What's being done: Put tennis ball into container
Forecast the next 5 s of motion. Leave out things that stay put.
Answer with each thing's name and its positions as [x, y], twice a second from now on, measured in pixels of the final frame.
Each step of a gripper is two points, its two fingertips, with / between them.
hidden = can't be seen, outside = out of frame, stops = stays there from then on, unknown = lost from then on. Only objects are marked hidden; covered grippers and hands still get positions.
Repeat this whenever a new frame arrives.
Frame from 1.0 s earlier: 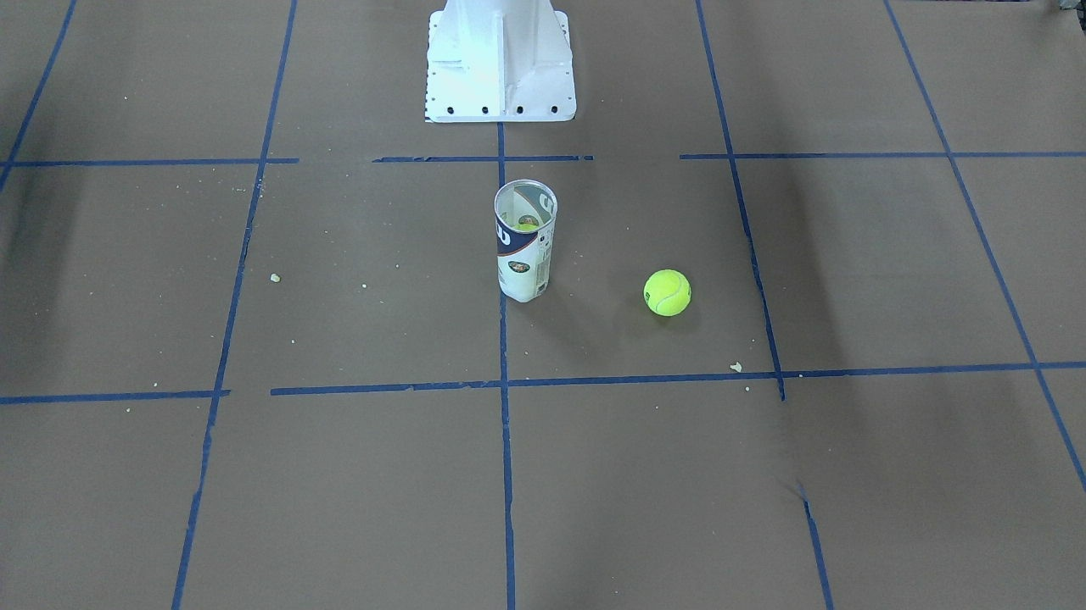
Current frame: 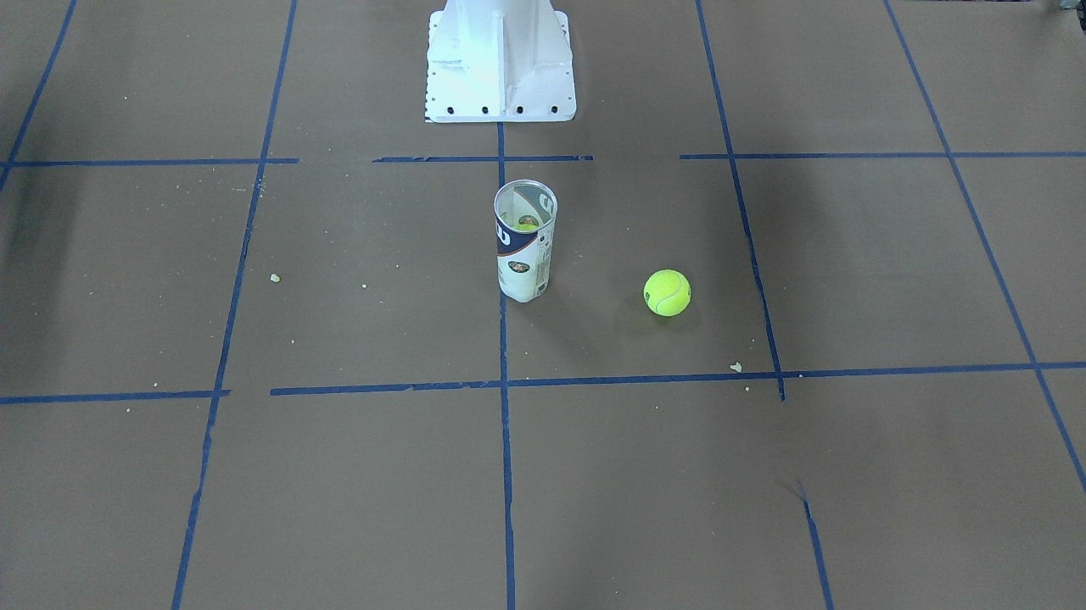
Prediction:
yellow tennis ball: [667, 293] [667, 293] [667, 293] [667, 293] [667, 293] [667, 293] [667, 293] [670, 286] [673, 276] [644, 199] [612, 134]
robot's left gripper: outside [956, 228]/[891, 229] [816, 261]/[752, 265] [741, 282]/[683, 289] [710, 285]/[654, 293] [700, 298]/[647, 304] [694, 299]/[645, 304] [692, 298]/[649, 303] [702, 273]/[664, 277] [749, 197]/[701, 203] [629, 137]/[582, 149]

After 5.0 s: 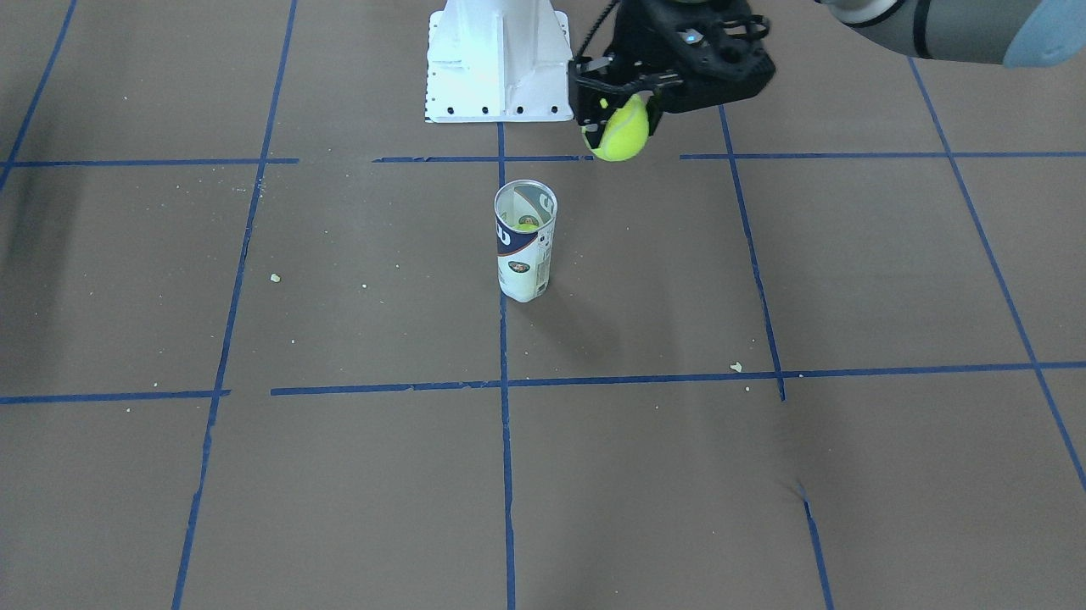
yellow tennis ball: [618, 130] [562, 162] [526, 187] [525, 197] [525, 208] [525, 213] stops
robot's left gripper: [646, 138]/[598, 150] [552, 162]/[506, 176] [549, 192]/[504, 206] [551, 193]/[507, 206] [558, 185]/[502, 201] [565, 167]/[494, 182] [679, 219]/[597, 220] [877, 301]/[794, 287] [1059, 286]/[983, 274] outside outside

